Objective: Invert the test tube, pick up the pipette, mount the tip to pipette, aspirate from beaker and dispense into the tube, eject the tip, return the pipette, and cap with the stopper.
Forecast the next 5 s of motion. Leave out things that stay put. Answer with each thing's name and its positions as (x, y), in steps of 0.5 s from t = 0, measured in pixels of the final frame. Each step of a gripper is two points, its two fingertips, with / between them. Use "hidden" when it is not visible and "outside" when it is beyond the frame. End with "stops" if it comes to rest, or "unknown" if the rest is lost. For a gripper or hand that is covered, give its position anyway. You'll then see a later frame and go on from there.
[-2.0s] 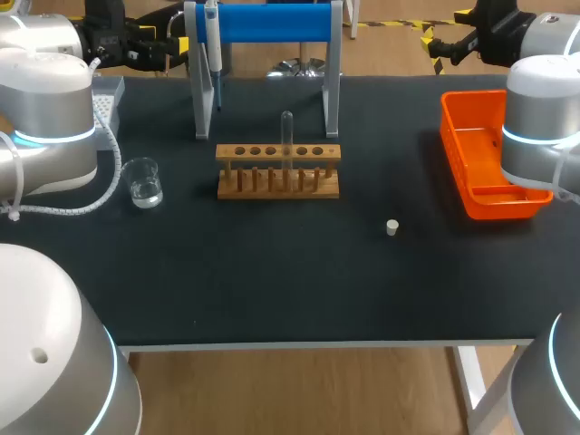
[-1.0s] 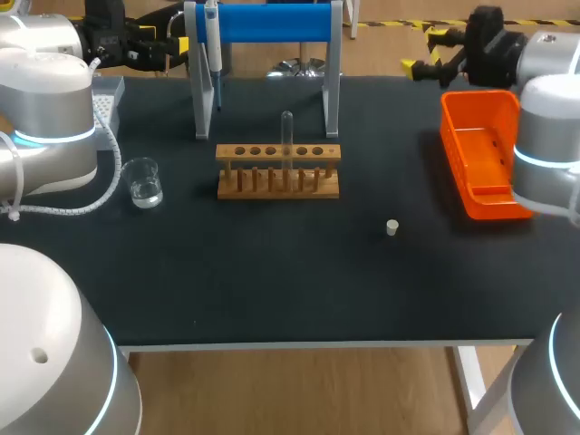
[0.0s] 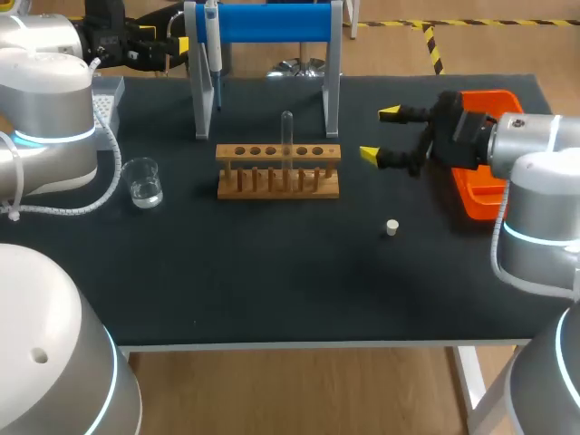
robot's left gripper: (157, 31)/(186, 40) (169, 42)/(199, 54) (194, 94)/(226, 114) (199, 109)/(233, 131) stops
robot's right gripper: (359, 149)/(375, 117) (359, 149)/(375, 117) (359, 149)/(375, 117) (359, 149)/(375, 117) (356, 149)/(372, 117) (332, 129)/(337, 96) (316, 132)/(313, 101) (298, 138)/(293, 110) (288, 142)/(283, 116) (279, 139)/(275, 121) (275, 137)/(272, 122)

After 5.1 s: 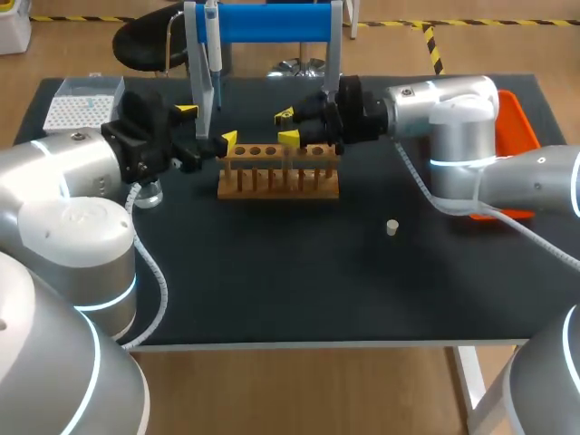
clear glass test tube: (287, 149) (287, 148) (288, 143) (288, 139) (288, 134) (287, 129) (292, 127) (307, 135) (313, 140) (318, 136) (321, 141)
robot's right gripper: (275, 137)/(272, 122) (274, 132)/(272, 126) (274, 130)/(272, 124) (274, 124)/(273, 117) (275, 117)/(273, 110) (273, 112)/(272, 105) (276, 105)/(275, 97) (295, 114)/(294, 107) (300, 116)/(299, 108) (305, 103)/(305, 99) (307, 104)/(306, 106)

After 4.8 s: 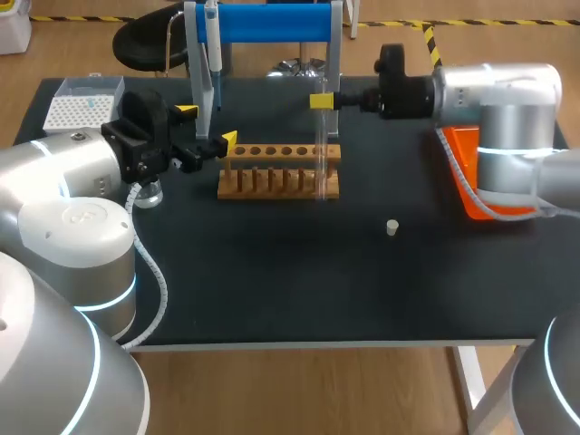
robot's left gripper: (199, 111)/(233, 132) (199, 111)/(233, 132) (199, 111)/(233, 132) (199, 111)/(233, 132) (199, 111)/(233, 132) (199, 111)/(233, 132) (199, 111)/(233, 132) (214, 100)/(245, 131) (211, 97)/(235, 140) (207, 95)/(231, 141) (218, 92)/(234, 144)
robot's right gripper: (307, 100)/(307, 99) (305, 104)/(304, 109) (306, 107)/(305, 115) stops

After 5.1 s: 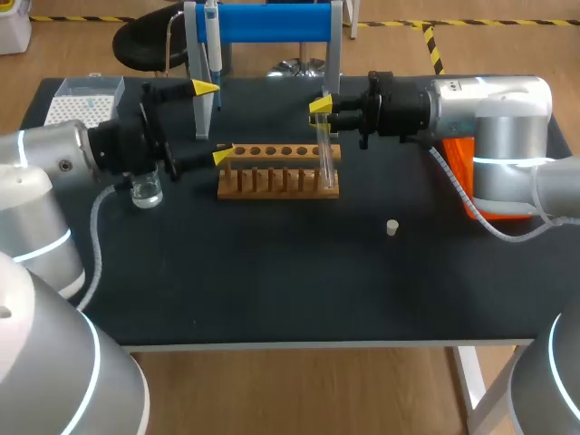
robot's left gripper: (220, 92)/(234, 144) (231, 100)/(237, 142) (260, 118)/(263, 157) (293, 138)/(291, 176) (315, 141)/(313, 179) (331, 141)/(328, 178) (340, 148)/(337, 177) (344, 152)/(341, 174) (345, 156)/(343, 175) (345, 158)/(343, 173) (343, 161)/(342, 170)

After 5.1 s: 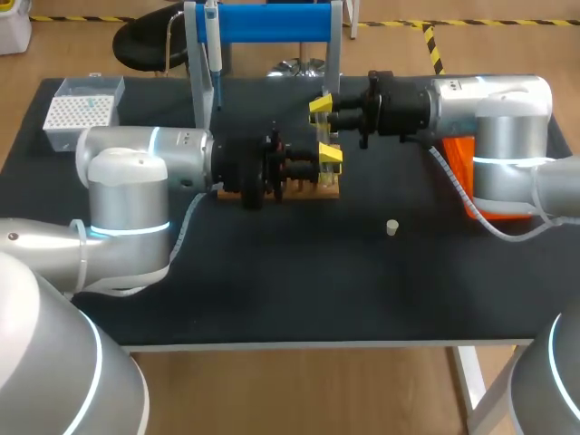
clear glass test tube: (324, 143) (324, 142) (323, 141) (323, 141) (323, 141) (323, 141) (317, 133) (307, 123) (302, 121) (293, 103) (290, 91)
robot's left gripper: (343, 161)/(342, 170) (342, 161)/(342, 170) (342, 161)/(341, 170) (342, 161)/(341, 170) (342, 161)/(341, 170) (342, 161)/(341, 170) (337, 150)/(337, 159) (323, 116)/(324, 129) (307, 88)/(308, 99) (304, 66)/(305, 74) (305, 60)/(307, 67)
robot's right gripper: (307, 109)/(306, 118) (307, 95)/(306, 131) (343, 103)/(343, 127) (373, 132)/(379, 132) (369, 148)/(381, 125) (362, 157)/(377, 131) stops

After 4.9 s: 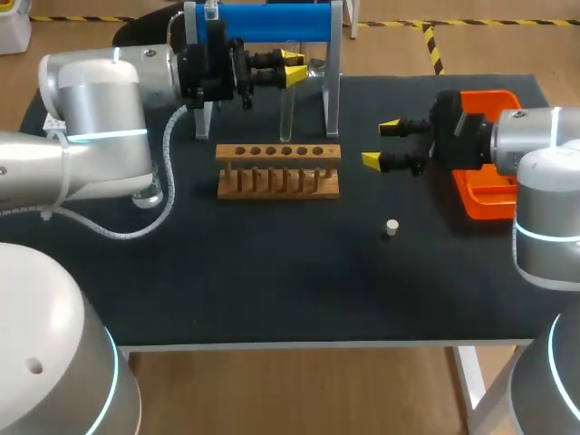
robot's right gripper: (360, 157)/(375, 131) (360, 157)/(375, 132) (351, 167)/(368, 137) (324, 180)/(344, 150) (306, 180)/(328, 152) (299, 177)/(323, 150) stops

